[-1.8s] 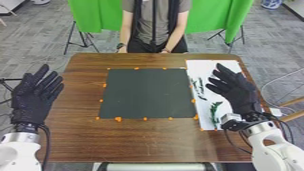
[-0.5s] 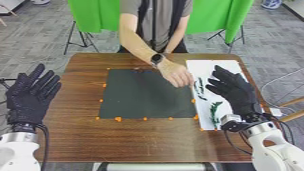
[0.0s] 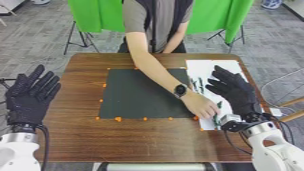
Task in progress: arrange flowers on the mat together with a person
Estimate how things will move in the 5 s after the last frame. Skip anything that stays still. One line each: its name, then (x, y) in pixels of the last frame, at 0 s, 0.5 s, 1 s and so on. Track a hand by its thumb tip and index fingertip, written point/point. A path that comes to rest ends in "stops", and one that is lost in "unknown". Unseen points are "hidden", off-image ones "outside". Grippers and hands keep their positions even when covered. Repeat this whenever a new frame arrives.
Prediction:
curved green leafy sprig: (216, 114) (185, 107) (155, 106) (125, 105) (119, 104) stops
forked sprig with green buds: hidden hidden hidden hidden hidden (250, 114) (250, 114) (250, 114) (250, 114) (231, 108) (212, 102)
left robot hand: (21, 75)/(41, 66) (22, 76)/(42, 67) (22, 76)/(42, 68) (22, 77)/(42, 69) (22, 77)/(41, 69) (20, 79)/(40, 70) (20, 80)/(39, 71) (21, 80)/(40, 71) (22, 81)/(42, 72) stops
right robot hand: (238, 75)/(215, 67) (234, 76)/(212, 70) (233, 77)/(211, 71) (232, 78)/(210, 72) (234, 78)/(213, 70) (236, 92)/(240, 80) (252, 102)/(268, 91) (254, 109)/(267, 102) (252, 116)/(259, 113) (234, 109)/(240, 106) (216, 102)/(221, 98)
human hand with wristwatch on the left: (214, 115)/(220, 113) (175, 102)/(181, 99) (149, 100)/(153, 101) (124, 98)/(125, 102) (121, 56)/(120, 61) (120, 53)/(116, 56) (122, 55)/(117, 58) stops

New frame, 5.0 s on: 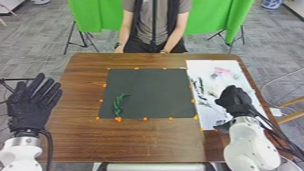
forked sprig with green buds: (212, 102) (176, 92) (153, 95) (140, 97) (135, 101) (134, 105) stops
left robot hand: (20, 83)/(41, 74) (29, 83)/(49, 76) (45, 75)/(64, 70) (54, 73)/(72, 69) (56, 74)/(73, 70) (49, 75)/(67, 70) (38, 78)/(57, 71) (32, 80)/(51, 73) (31, 81)/(51, 74) (30, 82)/(50, 75) (24, 82)/(45, 74)
right robot hand: (216, 102)/(221, 98) (177, 93)/(182, 90) (155, 95)/(160, 91) (143, 96)/(148, 92) (138, 100)/(142, 95) (136, 100)/(141, 94) (142, 104)/(148, 99) (151, 114)/(154, 109) (147, 116)/(150, 110) (146, 116)/(150, 109) (170, 97)/(170, 87)

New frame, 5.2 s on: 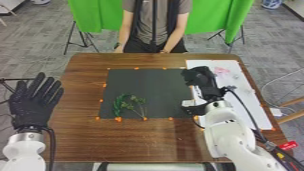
dark green forked sprig: (198, 88) (198, 88) (198, 88) (198, 88) (194, 88) (177, 90) (172, 97) (168, 103) stops
left robot hand: (21, 82)/(42, 74) (11, 80)/(33, 70) (5, 77)/(28, 67) (3, 78)/(27, 68) (5, 79)/(28, 68) (8, 79)/(30, 69) stops
right robot hand: (186, 84)/(182, 73) (237, 57)/(240, 42) (279, 56)/(258, 47) (286, 56)/(261, 48) (284, 51)/(260, 44) (277, 48)/(254, 42) (266, 47)/(245, 41) (256, 48)/(240, 41) (251, 55)/(243, 40) (237, 79)/(236, 61) (227, 91)/(230, 73)
human hand with wristwatch on the left: (122, 55)/(118, 58) (122, 55)/(118, 58) (130, 39)/(127, 44) (185, 71)/(189, 71) (190, 88)/(195, 88) (172, 87)/(177, 88) (159, 75)/(164, 77) (146, 65)/(149, 66) (128, 58)/(126, 61) (120, 55)/(116, 57) (121, 55)/(116, 57)

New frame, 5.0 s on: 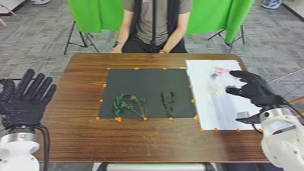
white flower: (215, 90) (215, 90) (215, 90) (216, 91) (200, 88) (150, 85) (114, 89) hidden (108, 99) stops
left robot hand: (9, 80)/(30, 70) (9, 81)/(31, 71) (10, 81)/(32, 71) (11, 81)/(33, 72) (14, 81)/(35, 72) (20, 82)/(40, 74) (25, 84)/(45, 76) (29, 78)/(49, 70) (29, 78)/(48, 70) (24, 80)/(44, 72) (18, 82)/(40, 74)
right robot hand: (227, 91)/(230, 73) (217, 92)/(217, 75) (209, 95)/(209, 83) (214, 96)/(213, 90) (198, 91)/(195, 85) (148, 85)/(144, 80) (112, 88)/(106, 84) (99, 96)/(91, 89) (102, 94)/(94, 82) (102, 81)/(95, 64) (140, 60)/(135, 46)

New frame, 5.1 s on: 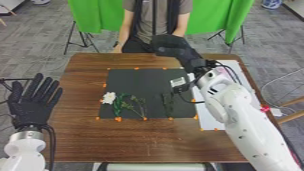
dark blue flower: hidden hidden (231, 88) (230, 85) (227, 79) (206, 78) (163, 84) (123, 88) stops
left robot hand: (17, 82)/(39, 75) (16, 82)/(38, 73) (11, 82)/(34, 73) (8, 82)/(31, 72) (5, 81)/(29, 72) (5, 81)/(28, 71) (8, 80)/(31, 70) (11, 80)/(33, 70) (12, 82)/(33, 72) stops
right robot hand: (157, 52)/(152, 41) (221, 63)/(222, 47) (254, 77)/(252, 62) (258, 83)/(256, 69) (256, 86)/(256, 73) (256, 87)/(256, 74) (258, 85)/(258, 72) (259, 83)/(260, 69) (253, 86)/(258, 69) (248, 88)/(255, 70) (243, 88)/(247, 71)
human hand with wristwatch on the left: (121, 55)/(116, 57) (121, 55)/(116, 57) (133, 47)/(130, 51) (166, 47)/(165, 53) (203, 65)/(204, 69) (204, 67)/(205, 72) (161, 52)/(160, 58) (122, 38)/(118, 46) (123, 47)/(119, 52) (124, 54)/(119, 57) (124, 54)/(119, 57)

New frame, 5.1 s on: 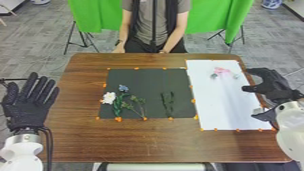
small pale blue flower: (247, 92) (247, 92) (246, 91) (245, 91) (235, 88) (175, 89) (127, 90) (127, 94) (127, 98) (128, 97) (129, 97)
left robot hand: (13, 83)/(34, 74) (15, 84)/(36, 74) (15, 84)/(36, 74) (15, 84)/(37, 74) (17, 84)/(38, 74) (23, 84)/(43, 75) (28, 84)/(49, 75) (32, 83)/(52, 74) (35, 81)/(55, 74) stops
right robot hand: (243, 88)/(246, 71) (258, 90)/(256, 73) (253, 90)/(251, 77) (248, 90)/(246, 82) (234, 88)/(232, 83) (176, 89)/(172, 82) (129, 90)/(125, 82) (129, 94)/(125, 86) (129, 97)/(125, 90) (130, 98)/(125, 90) (131, 100)/(127, 89)

